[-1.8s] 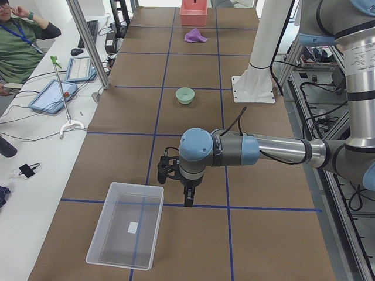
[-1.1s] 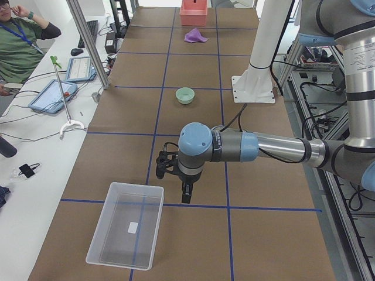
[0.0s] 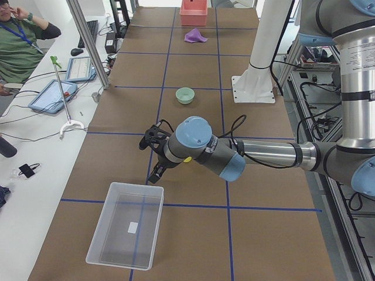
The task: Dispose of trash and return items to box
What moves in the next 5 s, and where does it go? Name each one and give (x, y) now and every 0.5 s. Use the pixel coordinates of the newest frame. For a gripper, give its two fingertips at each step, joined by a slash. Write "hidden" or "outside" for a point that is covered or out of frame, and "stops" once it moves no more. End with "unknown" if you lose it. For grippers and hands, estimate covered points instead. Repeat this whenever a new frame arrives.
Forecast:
yellow cup: (185, 154) (185, 154) (185, 154) (185, 154) (185, 153) (184, 153) (167, 164) (151, 174) (140, 185) (140, 197) (139, 205)
robot's left gripper: (152, 177)/(164, 159) (162, 168)/(170, 150) (173, 164)/(177, 148) (179, 164)/(183, 149) (181, 163)/(184, 154) (183, 155)/(183, 155) (179, 152)/(179, 152) (157, 168)/(157, 167) (128, 195)/(128, 194) (131, 208)/(131, 207) (136, 209)/(136, 208)

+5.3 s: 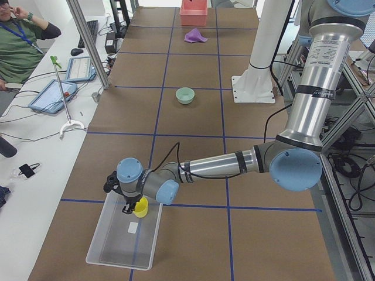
light green bowl: (185, 95) (185, 95) (185, 95) (185, 95) (185, 95) (186, 95) (179, 93) (170, 97) (154, 124) (140, 174) (129, 216)
robot's left gripper: (133, 208)/(137, 202) (123, 183)/(132, 165) (153, 130)/(156, 114) (182, 107)/(183, 96) (191, 109)/(191, 99) (190, 107)/(190, 102) (188, 98)/(188, 98) (171, 104)/(171, 104) (151, 136)/(151, 136) (127, 193)/(127, 193) (121, 232)/(122, 231)

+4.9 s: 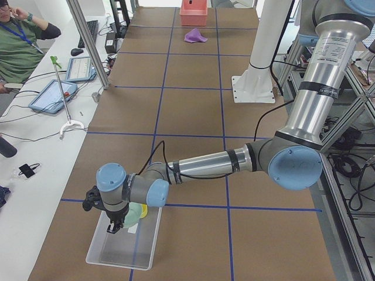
light green bowl: (129, 214) (129, 223) (129, 233) (129, 240) stops
robot's left gripper: (121, 227)/(121, 226) (119, 246)/(120, 245) (121, 250)/(122, 250) (120, 250)/(125, 242) (112, 238)/(123, 217) (136, 212)/(144, 190) (167, 204)/(171, 182) stops
robot's right gripper: (190, 6)/(190, 2) (190, 6)/(189, 2) (190, 6)/(189, 2) (190, 6)/(189, 2) (190, 6)/(189, 2) (190, 6)/(189, 2) (189, 9)/(189, 5) (188, 21)/(189, 16) (187, 32)/(188, 26) (193, 33)/(194, 28) (196, 32)/(196, 28)

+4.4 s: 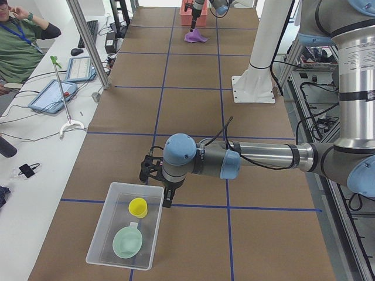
purple cloth: (195, 36) (195, 36) (195, 36) (195, 36) (194, 30) (193, 24) (192, 17) (193, 7) (193, 3) (192, 6) (192, 9)
robot's left gripper: (167, 202)/(172, 180) (166, 202)/(172, 180) (166, 203)/(172, 181) (166, 203)/(171, 181) (166, 203)/(171, 181) (166, 202)/(171, 180) (168, 206)/(173, 183) (171, 209)/(175, 187) stops
robot's right gripper: (191, 33)/(192, 28) (196, 32)/(196, 28) (194, 34)/(195, 30) (193, 34)/(194, 31) (194, 32)/(194, 32) (193, 26)/(193, 25) (190, 8)/(190, 8) outside outside outside (188, 4)/(188, 2)

